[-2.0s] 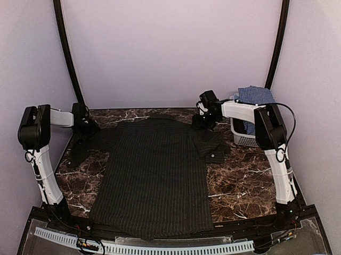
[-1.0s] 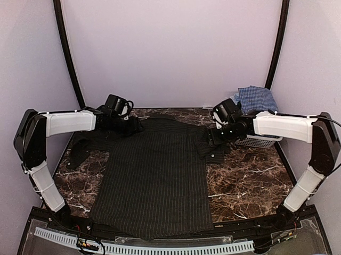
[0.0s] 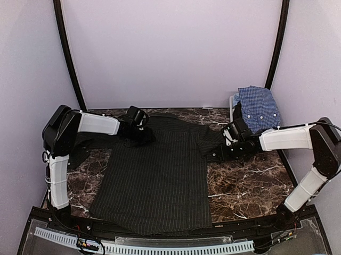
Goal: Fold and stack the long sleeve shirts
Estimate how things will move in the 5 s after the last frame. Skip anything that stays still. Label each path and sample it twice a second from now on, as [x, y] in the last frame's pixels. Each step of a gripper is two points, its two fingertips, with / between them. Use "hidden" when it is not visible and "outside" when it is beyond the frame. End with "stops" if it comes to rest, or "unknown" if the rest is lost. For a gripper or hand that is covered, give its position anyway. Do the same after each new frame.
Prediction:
robot's left gripper: [145, 144]/[155, 140] [146, 140]/[156, 136] [148, 129]/[159, 126] [150, 137]/[160, 135] [149, 145]/[160, 143] [178, 160]/[191, 163] [187, 168]/[199, 175] [190, 167]/[194, 170] [187, 160]/[188, 160] [147, 113]/[147, 113] [140, 118]/[140, 118]
robot's right gripper: [217, 156]/[227, 155] [220, 156]/[220, 156] [208, 146]/[208, 146] [188, 148]/[189, 148] [189, 156]/[200, 151] [212, 145]/[226, 145] [214, 142]/[228, 142] [213, 143]/[227, 143] [210, 140]/[224, 141] [211, 143]/[224, 144] [210, 146]/[223, 147]

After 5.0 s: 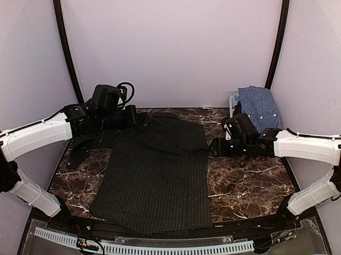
dark pinstriped long sleeve shirt: [149, 172] [149, 172] [149, 173] [150, 172] [156, 167] [158, 164] stops
robot's left gripper: [138, 117]/[139, 117] [146, 116]/[146, 116] [132, 144]/[133, 144] [131, 136]/[131, 136] [142, 112]/[142, 112] [147, 112]/[147, 112] [150, 113]/[150, 113] [149, 113]/[150, 113] [149, 114]/[149, 114] [148, 113]/[148, 113] [140, 105]/[140, 105]
robot's right gripper: [210, 148]/[223, 148] [205, 154]/[219, 153] [204, 145]/[215, 146] [204, 144]/[207, 144] [205, 127]/[205, 127] [205, 129]/[214, 130] [212, 154]/[221, 155] [215, 186]/[225, 187] [219, 194]/[229, 196] [223, 198]/[228, 199] [221, 185]/[221, 185]

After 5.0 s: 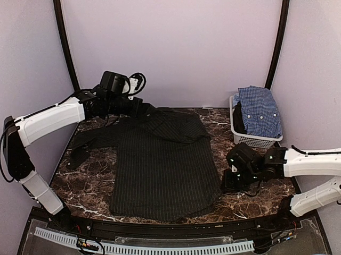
dark pinstriped long sleeve shirt: [157, 163] [151, 160] [147, 159] [145, 159] [144, 159] [143, 158] [142, 158] [142, 159] [142, 161] [142, 164] [143, 166]
robot's left gripper: [141, 106]/[142, 106] [122, 84]/[122, 84] [110, 83]/[110, 83] [103, 74]/[103, 74] [102, 71]/[102, 71] [97, 65]/[98, 65] [97, 65]/[97, 65] [98, 67]/[98, 67] [113, 88]/[113, 88] [137, 106]/[137, 106] [161, 150]/[162, 151]
robot's right gripper: [221, 187]/[221, 187] [196, 190]/[196, 190] [182, 197]/[182, 197] [174, 198]/[174, 198] [173, 202]/[173, 202] [173, 202]/[173, 202] [167, 200]/[167, 200] [165, 205]/[165, 205] [160, 209]/[168, 207] [164, 166]/[178, 163] [178, 147]/[193, 145]

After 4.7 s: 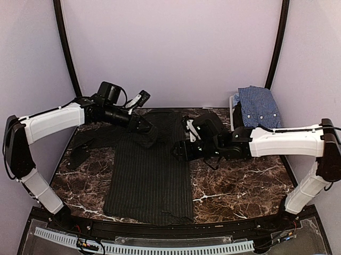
robot's left gripper: [152, 128]/[152, 128] [165, 156]/[170, 160] [143, 137]/[152, 137] [138, 169]/[146, 165] [147, 173]/[153, 171] [155, 165]/[155, 165] [166, 162]/[166, 162] [172, 176]/[172, 176] [175, 181]/[175, 181] [170, 192]/[171, 194] [160, 173]/[165, 174]
robot's right gripper: [171, 151]/[186, 148] [181, 154]/[196, 152] [174, 158]/[189, 155] [177, 148]/[191, 146] [181, 148]/[196, 146] [184, 148]/[199, 146] [189, 145]/[204, 143] [192, 145]/[207, 143] [194, 146]/[209, 144] [194, 151]/[209, 150] [188, 171]/[201, 167]

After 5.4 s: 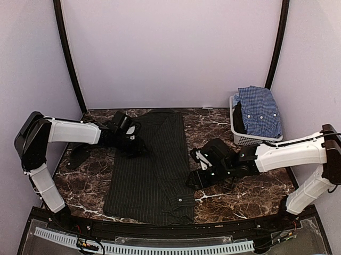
dark pinstriped long sleeve shirt: [143, 167] [143, 167] [143, 167] [143, 167] [143, 167] [143, 167] [143, 167] [143, 167] [143, 167] [143, 167] [152, 165]
robot's left gripper: [142, 155]/[149, 153] [145, 154]/[151, 151] [149, 151]/[151, 150] [148, 147]/[148, 147] [146, 145]/[146, 145] [145, 145]/[145, 145] [144, 146]/[144, 146] [140, 148]/[146, 145] [130, 145]/[137, 142] [123, 155]/[131, 153] [140, 157]/[147, 155]
robot's right gripper: [186, 185]/[198, 181] [186, 187]/[198, 183] [187, 188]/[198, 184] [187, 188]/[198, 184] [185, 196]/[194, 193] [187, 199]/[188, 199] [185, 202]/[186, 201] [186, 192]/[192, 190] [166, 173]/[173, 171] [176, 169]/[183, 168] [188, 164]/[194, 164]

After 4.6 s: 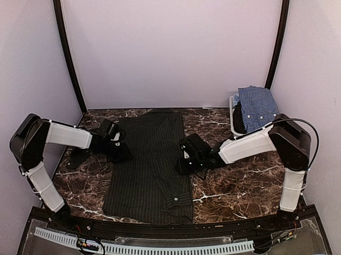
dark pinstriped long sleeve shirt: [143, 167] [156, 165] [164, 163] [164, 163] [164, 163] [164, 163] [164, 163] [164, 163] [164, 163] [167, 163] [168, 163]
robot's left gripper: [126, 160]/[133, 158] [146, 156]/[153, 153] [146, 161]/[153, 158] [134, 164]/[142, 161] [92, 144]/[100, 138] [61, 164]/[68, 153] [69, 168]/[75, 160] [69, 169]/[73, 163] [70, 146]/[70, 146] [113, 131]/[114, 131] [131, 149]/[141, 154]
robot's right gripper: [176, 168]/[183, 168] [193, 163]/[199, 163] [198, 161]/[204, 161] [198, 162]/[205, 161] [192, 153]/[201, 152] [192, 150]/[201, 148] stops

